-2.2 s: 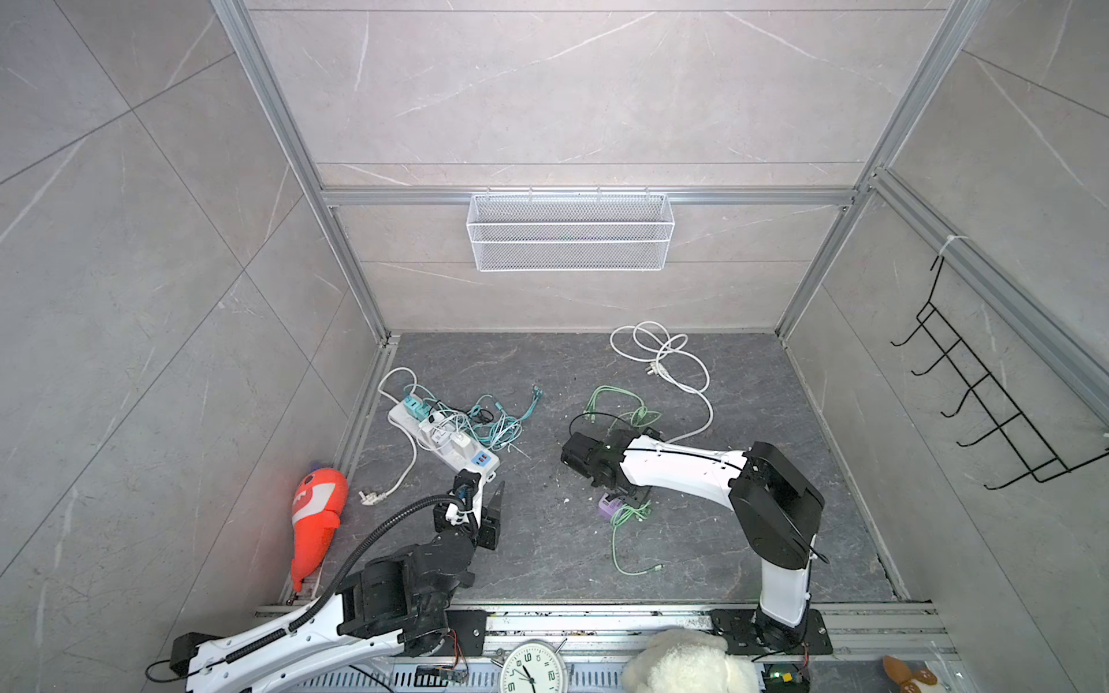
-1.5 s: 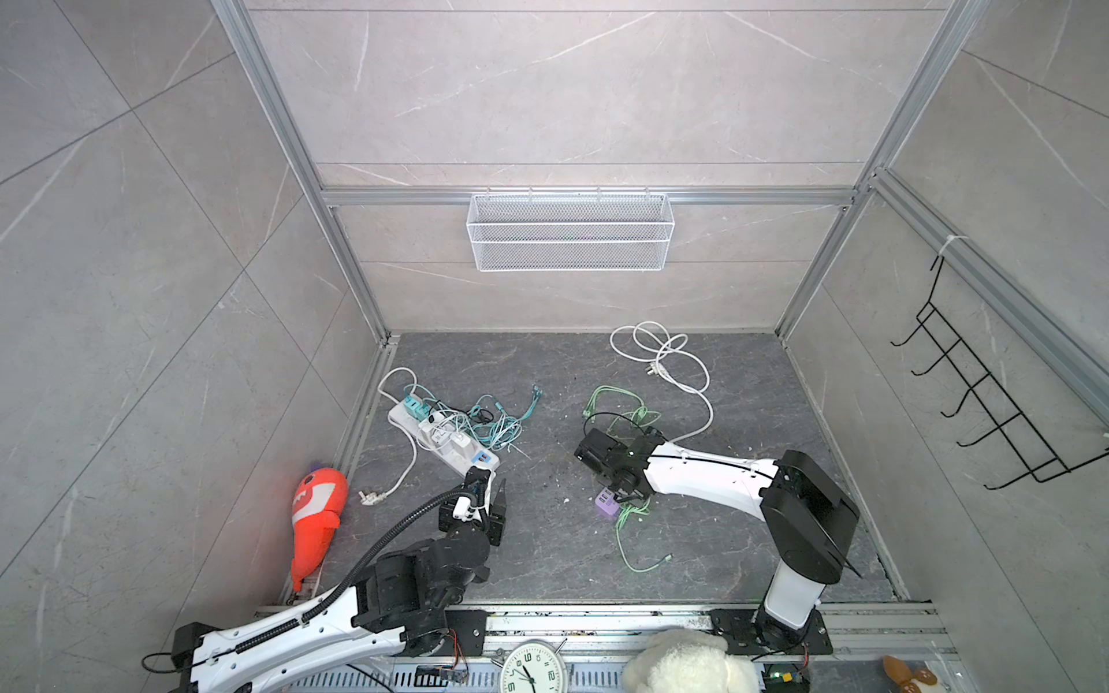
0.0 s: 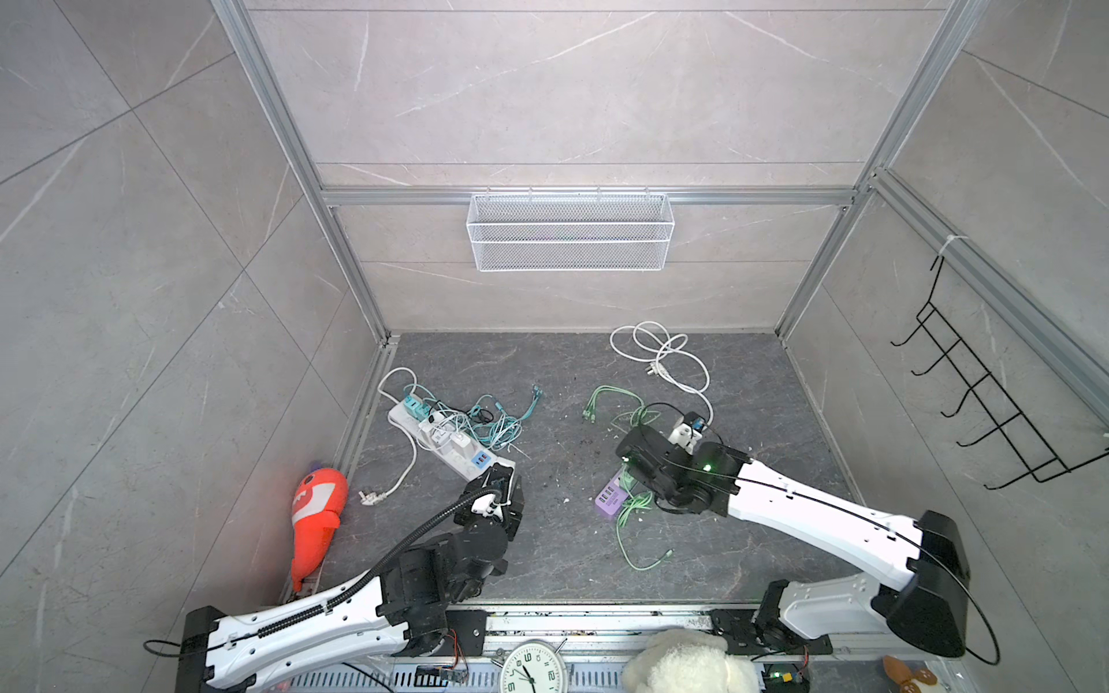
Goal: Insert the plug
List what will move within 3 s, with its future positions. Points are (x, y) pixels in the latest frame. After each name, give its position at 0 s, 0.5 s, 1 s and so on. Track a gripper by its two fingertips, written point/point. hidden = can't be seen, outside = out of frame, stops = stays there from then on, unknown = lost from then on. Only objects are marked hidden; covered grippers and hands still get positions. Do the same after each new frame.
robot's left gripper: (492, 469)/(519, 478) (482, 451)/(512, 457) (443, 430)/(477, 431) (423, 432)/(460, 429) stops
robot's right gripper: (641, 457)/(663, 472) (692, 445)/(718, 457) (696, 428)/(728, 430) (702, 429)/(747, 432) (701, 435)/(746, 436) (700, 426)/(743, 428) (694, 427)/(736, 426)

